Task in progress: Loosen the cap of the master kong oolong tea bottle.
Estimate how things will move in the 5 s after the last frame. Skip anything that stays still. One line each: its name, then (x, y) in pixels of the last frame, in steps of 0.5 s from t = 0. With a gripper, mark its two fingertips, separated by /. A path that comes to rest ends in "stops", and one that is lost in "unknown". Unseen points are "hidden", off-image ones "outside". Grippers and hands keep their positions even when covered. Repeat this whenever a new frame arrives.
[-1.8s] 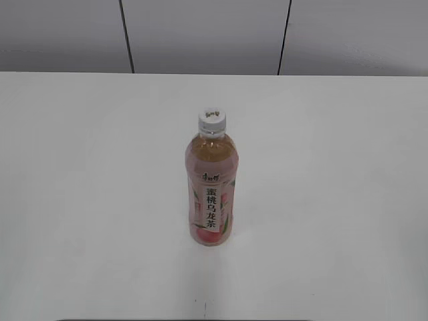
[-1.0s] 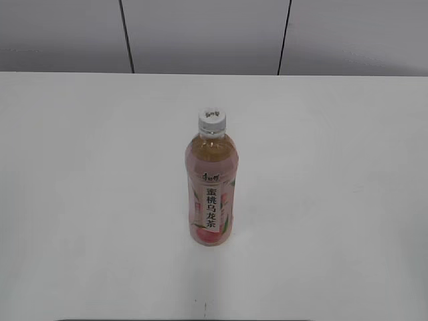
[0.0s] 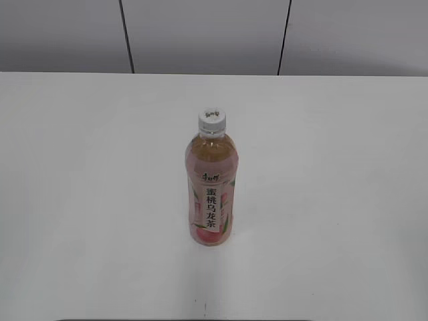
robot's left gripper: outside outside outside outside (41, 93)/(74, 102) (113, 130)/(138, 151) (140, 161)/(157, 191) (145, 166)/(161, 201) (179, 153)/(197, 188) (189, 139)/(207, 172) (210, 149)/(227, 181)

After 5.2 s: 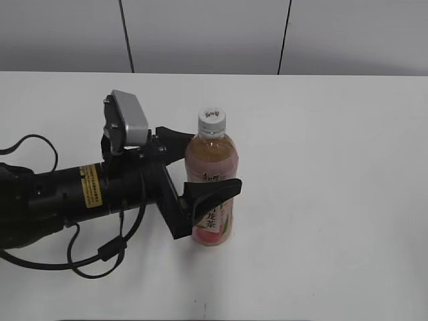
robot's left gripper: (218, 149)/(236, 181) (219, 149)/(238, 178) (223, 142)/(241, 170) (230, 147)/(246, 177) stops
robot's right gripper: outside outside outside outside outside outside outside outside outside outside (235, 31)/(265, 21)

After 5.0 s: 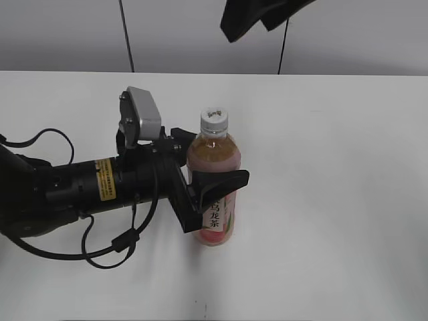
robot's right gripper: (235, 31)/(265, 21) (189, 65)/(221, 56) (185, 82)/(217, 70) (186, 105)/(223, 88) (192, 112)/(228, 94) (195, 116)/(228, 103) (193, 123)/(227, 111) (193, 116)/(229, 107) (198, 130)/(234, 122) (198, 128)/(230, 121) (204, 127)/(226, 122)

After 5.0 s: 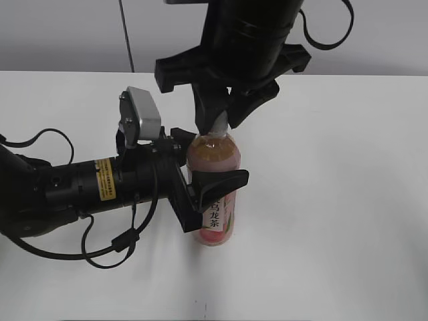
robot's right gripper: (204, 127)/(226, 122) (209, 130)/(225, 117) (219, 132)/(219, 113) (225, 131)/(213, 112) (229, 127)/(207, 114) (228, 124)/(203, 116) (225, 132)/(190, 120) (228, 141)/(183, 114) (204, 121)/(189, 75) (183, 92)/(206, 58) (176, 92)/(218, 74)

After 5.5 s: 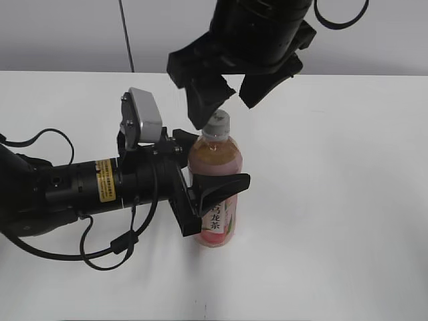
robot's right gripper: (201, 120)/(243, 101) (200, 131)/(240, 112) (197, 134)/(227, 119) (207, 130)/(224, 120) (212, 133)/(221, 117) (218, 134)/(216, 115) (225, 133)/(209, 115) (227, 128)/(203, 118) (227, 124)/(201, 118) (226, 121)/(201, 117) (225, 119)/(200, 115)

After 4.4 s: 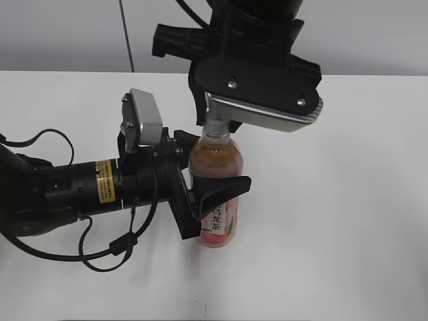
white bottle cap: (217, 122) (217, 121) (219, 107) (231, 88) (285, 92) (356, 172) (371, 216) (367, 212) (372, 214) stops
robot's right gripper: (226, 121)/(201, 116) (225, 121)/(200, 117) (221, 108)/(196, 103) (243, 92)/(225, 75) (276, 84)/(277, 64) (367, 192)/(379, 181) (363, 230)/(377, 222) (348, 224)/(378, 211) outside outside outside

